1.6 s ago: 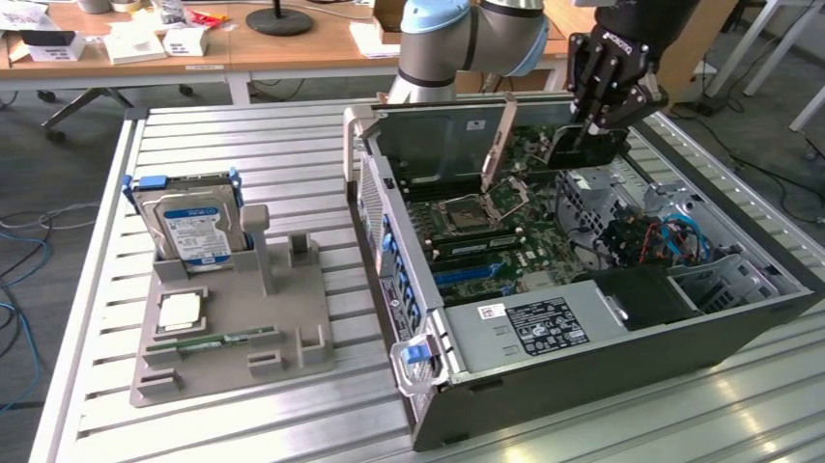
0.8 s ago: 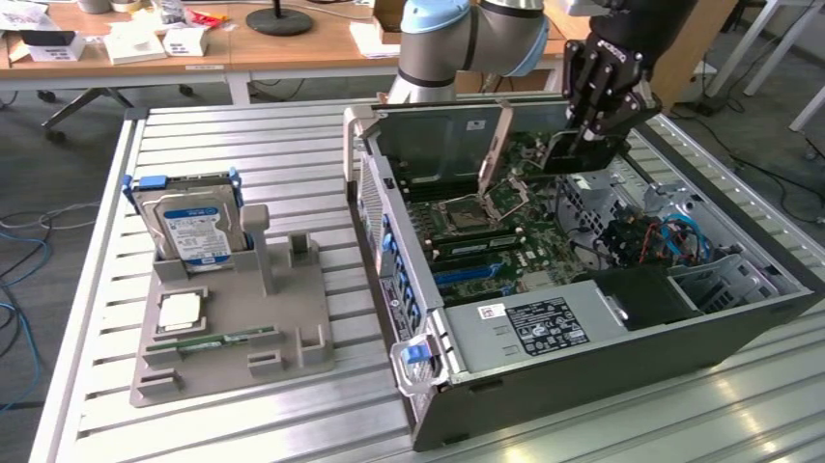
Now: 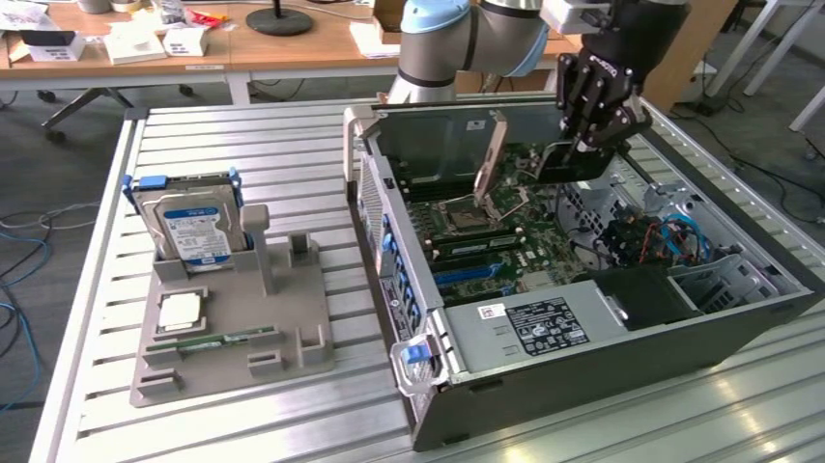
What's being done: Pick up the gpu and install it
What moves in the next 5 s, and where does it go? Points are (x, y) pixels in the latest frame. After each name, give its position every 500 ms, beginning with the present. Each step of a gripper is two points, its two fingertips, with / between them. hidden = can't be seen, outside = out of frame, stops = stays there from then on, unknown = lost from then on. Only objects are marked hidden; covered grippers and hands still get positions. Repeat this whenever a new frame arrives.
graphics card with metal bracket: (541, 162) (538, 168) (535, 174) (532, 180) (529, 184) (527, 187) (526, 189) (525, 192) (523, 194) stops
gripper: (565, 151)/(571, 160) (560, 157)/(567, 166) (557, 164)/(563, 173) (554, 169)/(561, 178) (552, 173)/(559, 182) (551, 176)/(557, 185) (550, 179)/(556, 188) (549, 181)/(555, 190) (548, 184)/(554, 193) stops

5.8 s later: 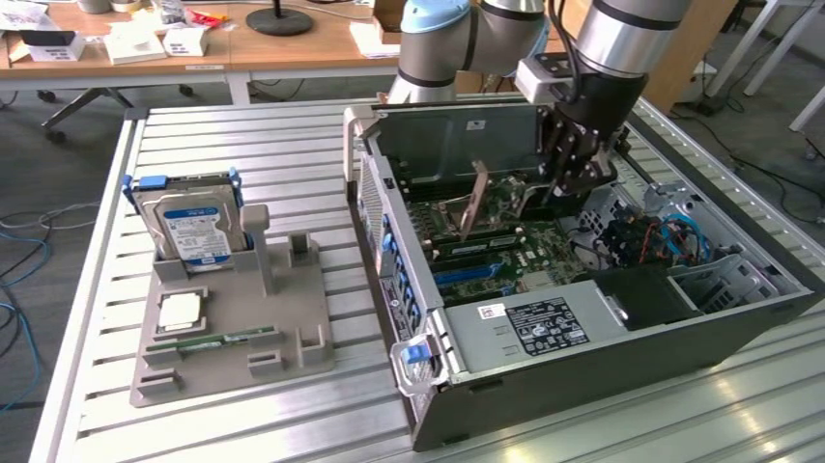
graphics card with metal bracket: (520, 202) (518, 205) (517, 207) (517, 208) (514, 209) (508, 212) (506, 213) (505, 213) stops
gripper: (544, 192)/(550, 201) (543, 195)/(549, 204) (542, 197)/(548, 206) (541, 198)/(547, 207) (540, 198)/(546, 208) (535, 200)/(541, 209) (532, 203)/(537, 212) stops

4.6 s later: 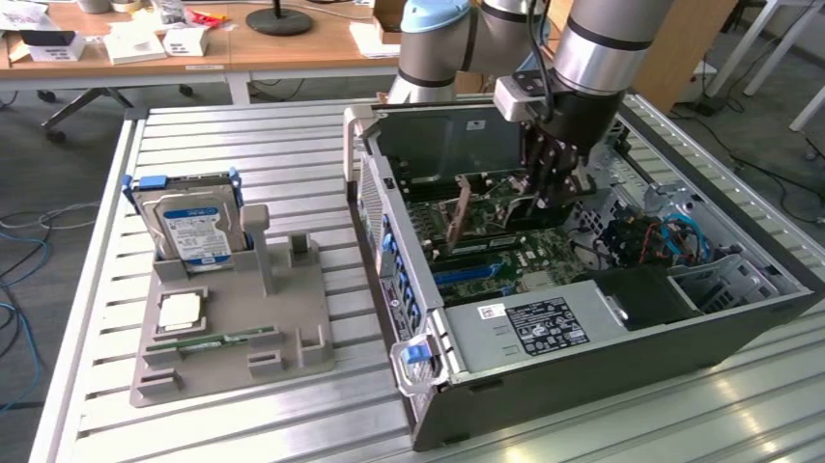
graphics card with metal bracket: (503, 213) (499, 214) (497, 215) (495, 215) (492, 215) (490, 216) stops
gripper: (530, 203)/(535, 212) (526, 204)/(531, 213) (525, 204)/(530, 213) (523, 204)/(529, 213) (522, 204)/(528, 213) (519, 205)/(524, 214) (517, 205)/(522, 214) (516, 207)/(522, 216) stops

